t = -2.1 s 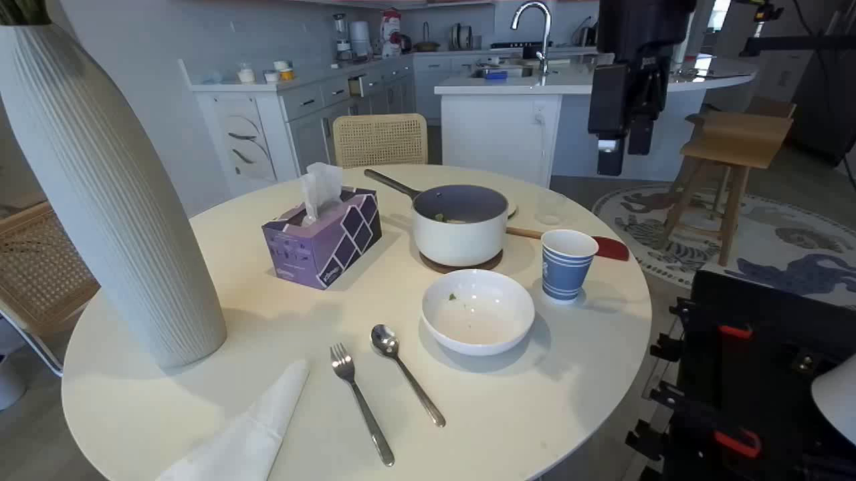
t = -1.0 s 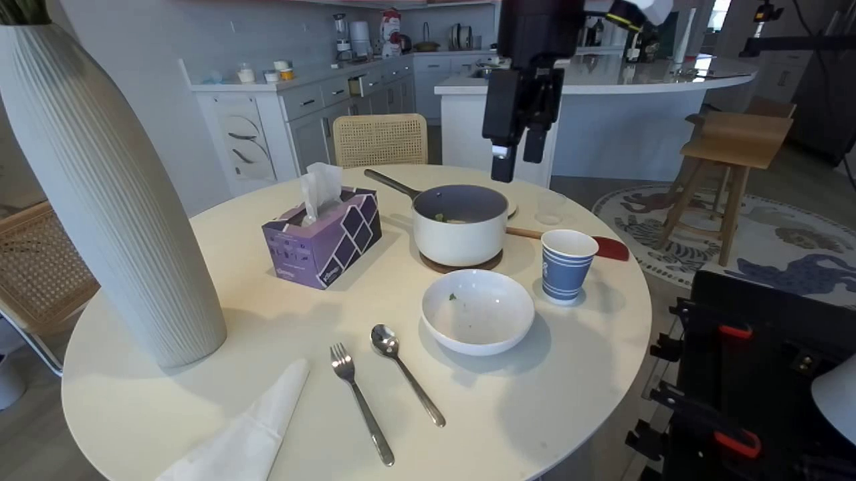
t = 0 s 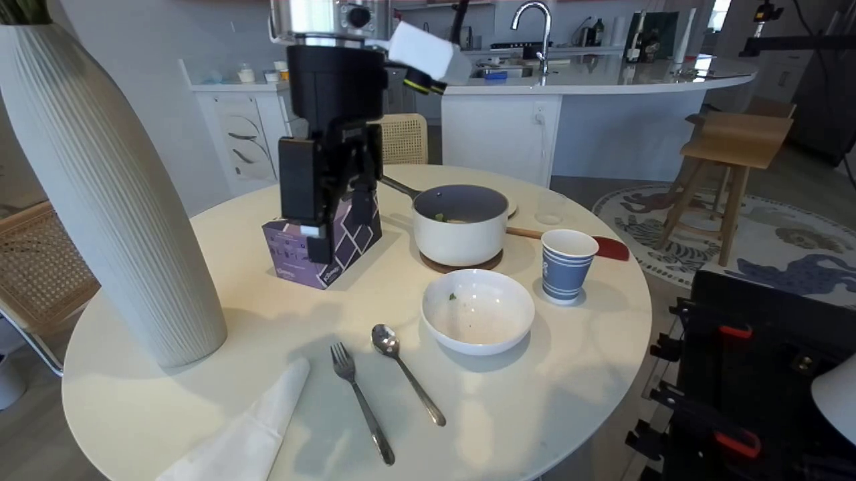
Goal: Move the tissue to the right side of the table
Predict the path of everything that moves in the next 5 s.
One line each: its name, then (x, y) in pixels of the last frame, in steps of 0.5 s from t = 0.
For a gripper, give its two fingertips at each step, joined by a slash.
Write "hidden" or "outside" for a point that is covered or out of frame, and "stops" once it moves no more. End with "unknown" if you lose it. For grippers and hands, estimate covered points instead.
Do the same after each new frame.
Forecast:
gripper: (358, 226)/(321, 260) (295, 284)/(259, 340) (258, 336)/(225, 407) (247, 366)/(220, 440) (254, 389)/(233, 464) (264, 402)/(244, 476) (270, 410)/outside (271, 415)/outside (276, 424)/outside (266, 444)/(259, 473) (257, 424)/(257, 425)

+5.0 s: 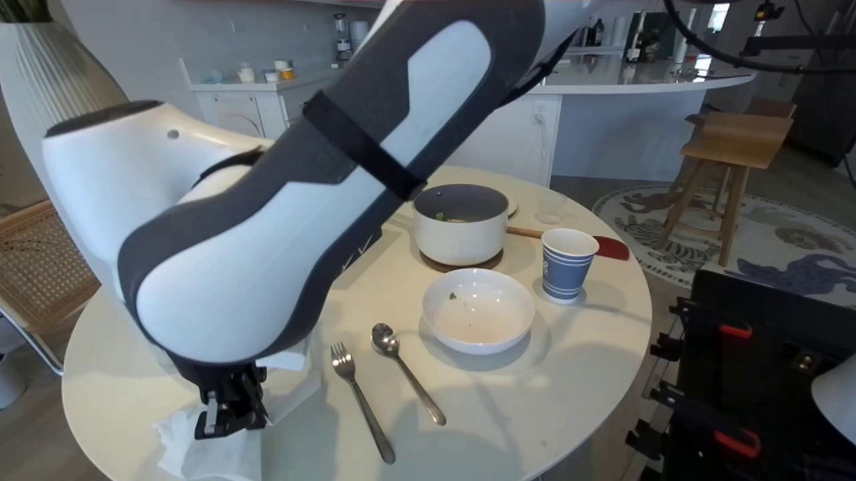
white tissue: (235, 428) (235, 332) (290, 245) (356, 184) (445, 143) (535, 110) (568, 125) (573, 154) (578, 184) (584, 210) (587, 223)
gripper: (257, 424)/(257, 425) (265, 319)/(264, 319) (314, 231)/(314, 231) (377, 166)/(377, 166) (476, 121)/(476, 121) (561, 92)/(561, 92) (592, 115)/(592, 115) (595, 149)/(595, 149) (597, 181)/(597, 181) (605, 205)/(605, 205) (607, 217)/(607, 217)

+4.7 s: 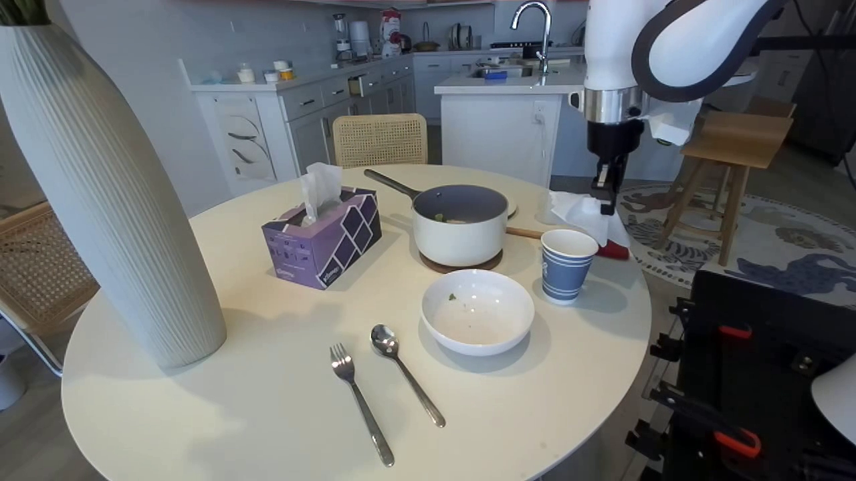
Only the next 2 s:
white tissue: (586, 219) (588, 227) (599, 240) (592, 244) (591, 244)
gripper: (607, 212)/(607, 212) (606, 220)/(606, 221) (604, 218)/(600, 226) (599, 198)/(588, 221) (578, 171)/(564, 194)

